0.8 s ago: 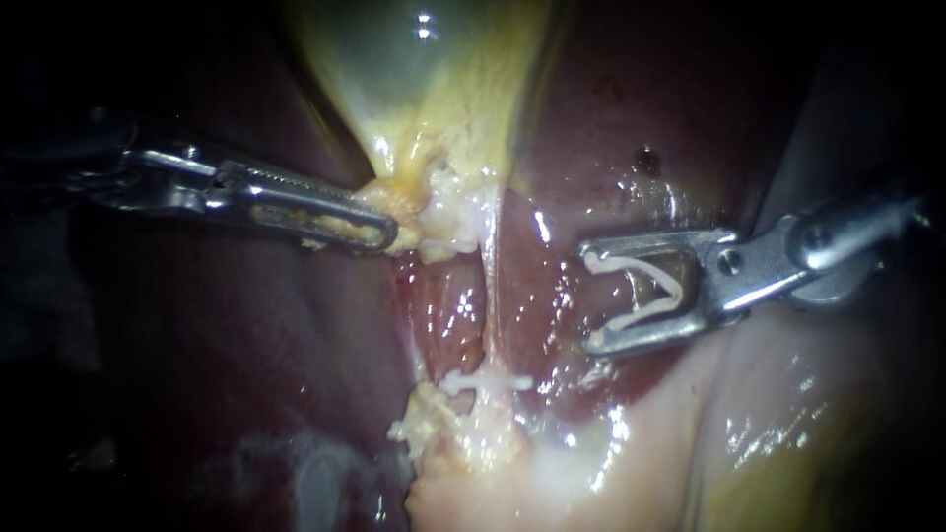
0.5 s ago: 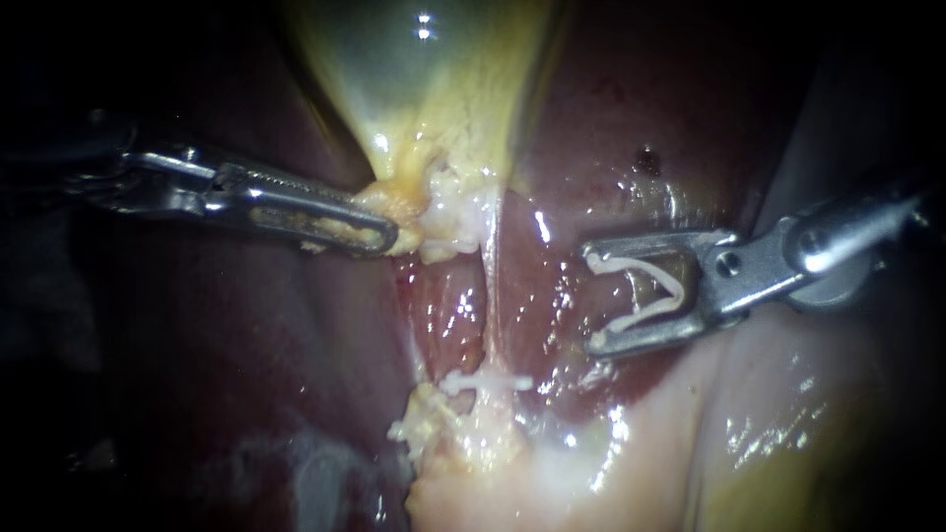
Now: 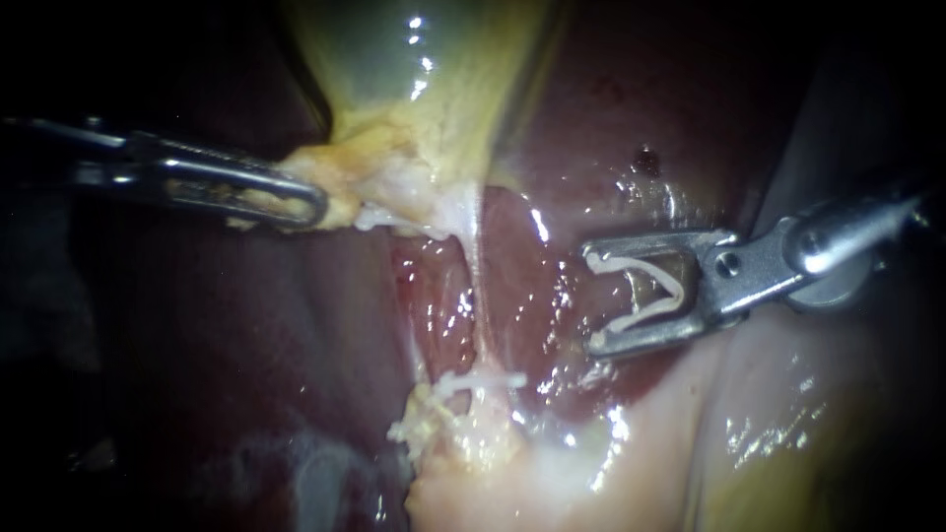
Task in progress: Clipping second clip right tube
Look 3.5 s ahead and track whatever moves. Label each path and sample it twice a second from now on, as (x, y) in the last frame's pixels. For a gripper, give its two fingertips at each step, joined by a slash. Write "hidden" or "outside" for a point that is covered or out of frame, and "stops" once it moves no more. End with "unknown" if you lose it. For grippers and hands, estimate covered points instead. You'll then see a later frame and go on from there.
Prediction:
white surgical clip: (639, 293) (630, 298) (608, 309) (537, 341) (494, 355) (452, 368) (428, 380) (416, 391)
yellow-green gallbladder: (417, 96) (404, 95) (393, 95) stops
thin pink tissue tube: (480, 294) (464, 293) (451, 293) (450, 293) (446, 295) (442, 296) (436, 303) (429, 313)
left gripper: (327, 204)/(321, 217) (303, 192)/(297, 206) (284, 184)/(278, 197) (284, 185)/(278, 199) (285, 188)/(279, 201) stops
right gripper: (582, 248)/(587, 349) (576, 252)/(575, 354) (557, 263)/(551, 362) (495, 298)/(482, 384) (451, 319)/(441, 400) (406, 339)/(399, 416) (380, 357)/(376, 423) (366, 372)/(364, 424)

